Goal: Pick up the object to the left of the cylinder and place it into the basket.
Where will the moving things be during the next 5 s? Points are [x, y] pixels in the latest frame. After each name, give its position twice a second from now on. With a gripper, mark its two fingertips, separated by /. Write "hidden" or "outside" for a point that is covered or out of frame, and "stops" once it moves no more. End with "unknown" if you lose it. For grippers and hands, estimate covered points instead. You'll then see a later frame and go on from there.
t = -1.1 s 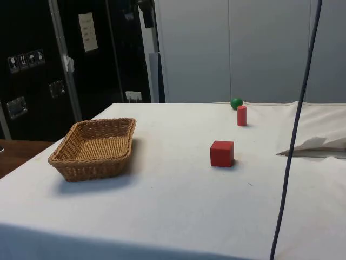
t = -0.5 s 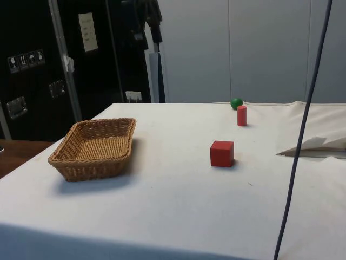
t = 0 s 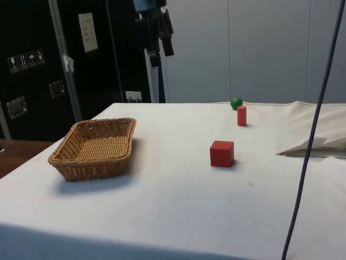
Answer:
red cube: [222, 154] [222, 154] [222, 154] [222, 154] [222, 154] [222, 153] [223, 151] [221, 148] [207, 138] [191, 127] [170, 111]
robot gripper: [156, 65]/[169, 55] [173, 83]/[184, 70] [190, 101]/[200, 85] [203, 121]/[212, 103] [211, 138]/[221, 119] [213, 149]/[223, 130] [215, 153]/[224, 137] [215, 154]/[223, 141] [200, 144]/[209, 131] [184, 133]/[193, 120] [161, 117]/[171, 105]

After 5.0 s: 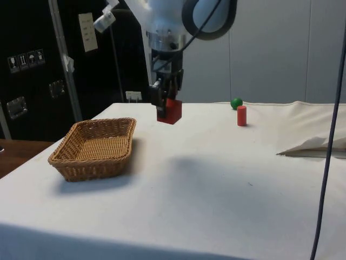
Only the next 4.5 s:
red cube: [170, 111] [151, 105] [134, 106] [118, 110] [105, 119] [99, 128] [99, 140] stops
robot gripper: [161, 117]/[171, 105] [142, 111]/[153, 99] [125, 112]/[136, 100] [109, 116]/[121, 105] [96, 125]/[108, 113] [90, 133]/[103, 121] [89, 143]/[103, 130] [85, 144]/[105, 130] [78, 131]/[104, 120] [69, 109]/[99, 105]

